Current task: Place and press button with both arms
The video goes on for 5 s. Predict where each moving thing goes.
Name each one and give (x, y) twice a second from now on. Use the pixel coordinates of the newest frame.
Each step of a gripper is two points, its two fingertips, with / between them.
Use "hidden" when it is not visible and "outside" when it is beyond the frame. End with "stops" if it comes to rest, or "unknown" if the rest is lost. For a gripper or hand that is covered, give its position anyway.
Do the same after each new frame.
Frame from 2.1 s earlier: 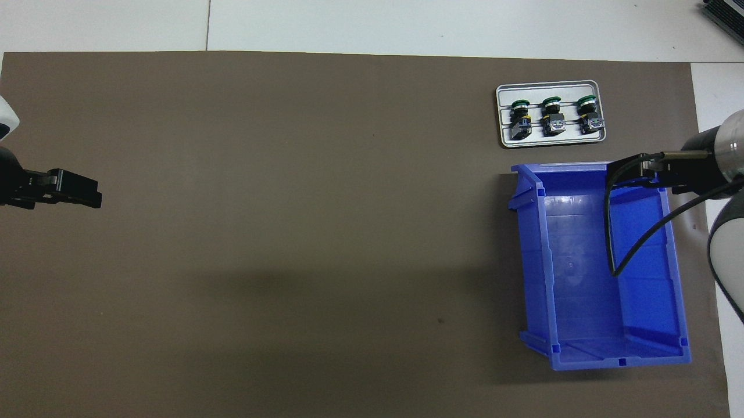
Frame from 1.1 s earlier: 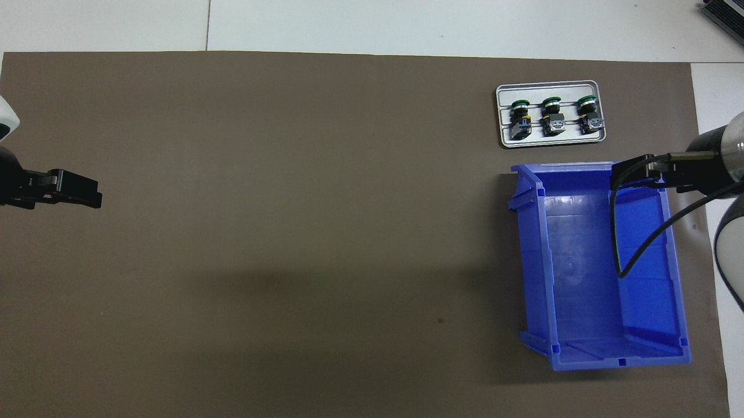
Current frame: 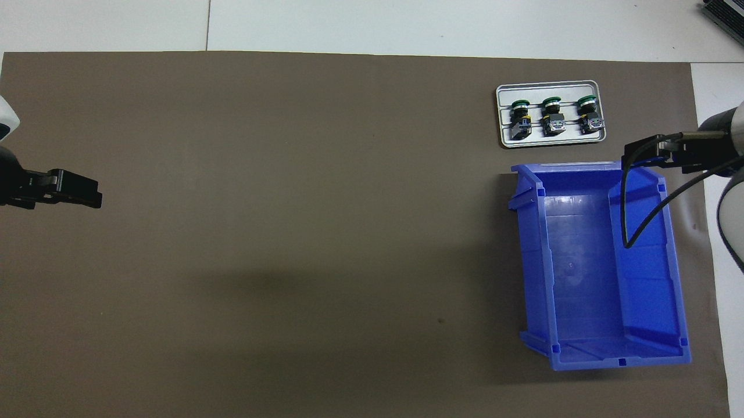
green push button: (553, 116) (553, 116) (553, 116) (553, 116) (553, 116) (553, 116) (561, 108) (576, 97) (586, 95) hidden hidden
robot's right gripper: (685, 165)/(627, 162) (647, 119)/(598, 119) (615, 98)/(573, 101) (591, 101)/(554, 106) (581, 105)/(546, 109) (570, 115)/(537, 120) (564, 113)/(547, 116) (587, 100)/(568, 101) (594, 115)/(573, 115) (561, 151)/(537, 150) (447, 187)/(425, 182)

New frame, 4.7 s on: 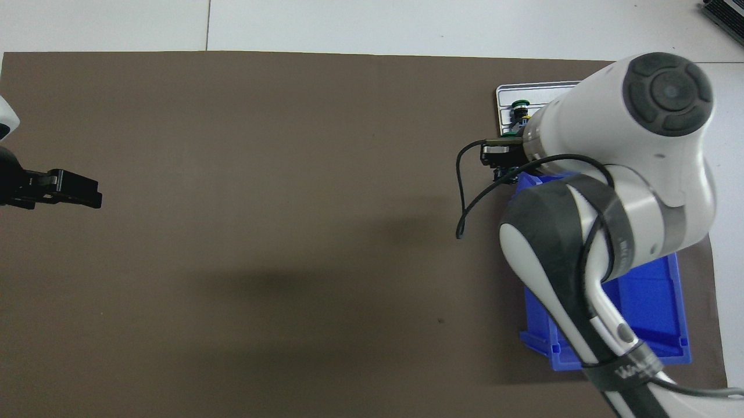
robot's left gripper: (93, 199)/(30, 201) (93, 199)/(30, 201) (93, 199)/(30, 201) (93, 199)/(30, 201) (93, 199)/(30, 201) (93, 199)/(30, 201) (93, 199)/(30, 201) (97, 200)/(34, 201) (122, 201)/(60, 197) (200, 204)/(154, 172) (264, 225)/(238, 179)
robot's right gripper: (516, 164)/(493, 163) (411, 200)/(391, 190) (362, 208)/(351, 190) (335, 216)/(330, 198) (325, 217)/(322, 199) (333, 228)/(330, 210) (334, 235)/(328, 200) (364, 216)/(351, 174) (454, 210)/(424, 171) (565, 201)/(521, 172) (645, 192)/(590, 177)

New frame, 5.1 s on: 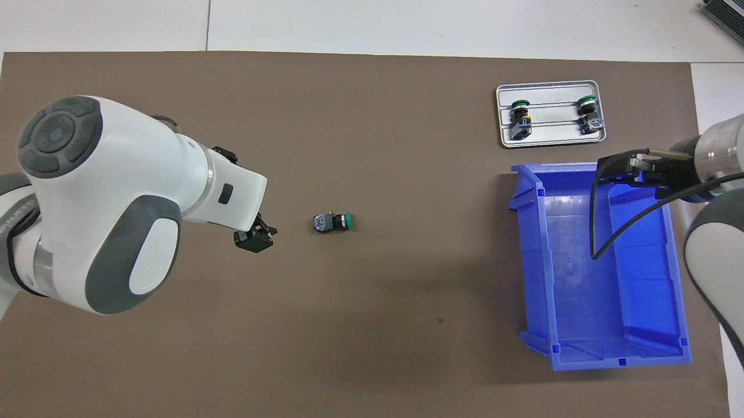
robot's left gripper: (269, 229)/(249, 181) (298, 233)/(285, 185) (319, 234)/(310, 189) (339, 237)/(329, 196) (349, 241)/(337, 201) (352, 243)/(341, 204) (352, 244)/(341, 206) (348, 230)/(343, 211) (339, 218)/(338, 214) (334, 213)/(333, 209) (326, 204)/(324, 201)
robot's right gripper: (657, 191)/(600, 179) (680, 184)/(617, 181) (673, 188)/(612, 186) stops

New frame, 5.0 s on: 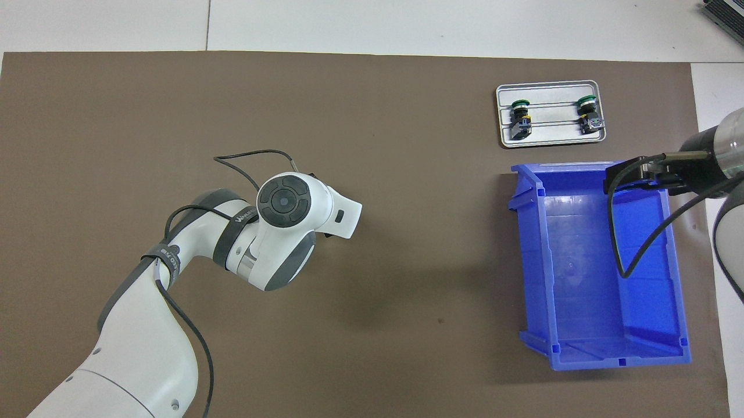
robot's left gripper: (328, 206)/(326, 202) (319, 198)/(317, 195) (316, 195)/(315, 192) (311, 204)/(309, 200) (310, 205)/(308, 202) (310, 211)/(308, 207) (311, 219)/(304, 199) (311, 224)/(298, 190) (293, 200)/(276, 166) (243, 171)/(224, 141) (165, 161)/(138, 139)

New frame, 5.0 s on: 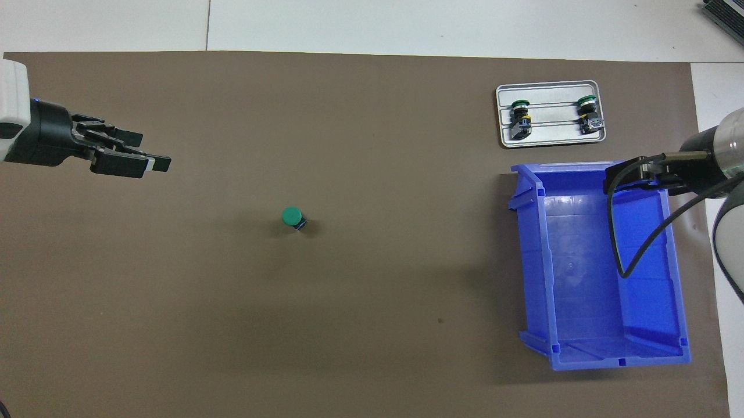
robot's left gripper: (162, 161)/(134, 139) (154, 188)/(106, 174) (137, 193)/(78, 188) (148, 189)/(83, 188) (151, 164)/(86, 163) (148, 166)/(84, 165) (200, 187)/(173, 187) (266, 198)/(266, 198) (278, 197)/(278, 197) (288, 205)/(287, 205) (291, 211)/(290, 211)
robot's right gripper: (670, 188)/(609, 187) (670, 188)/(609, 187) (670, 188)/(609, 187) (670, 188)/(609, 187) (670, 188)/(609, 187) (680, 195)/(616, 193) (687, 195)/(621, 192) stops

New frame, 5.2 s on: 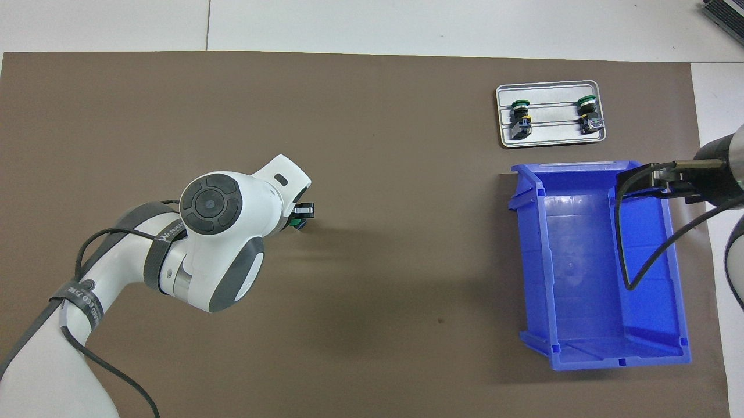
robot's left gripper: (291, 211)/(290, 211) (279, 199)/(278, 199) (193, 178)/(192, 178) (131, 186)/(115, 187) (144, 182)/(82, 184) (145, 183)/(81, 183) (141, 192)/(77, 192) stops
robot's right gripper: (687, 195)/(621, 193) (687, 195)/(621, 193) (687, 199)/(621, 196) (694, 206)/(626, 203) (678, 208)/(609, 202) (561, 206)/(500, 191) (459, 223)/(406, 203) (378, 228)/(334, 205) (338, 237)/(300, 217) (322, 223)/(286, 204) (317, 221)/(283, 204)

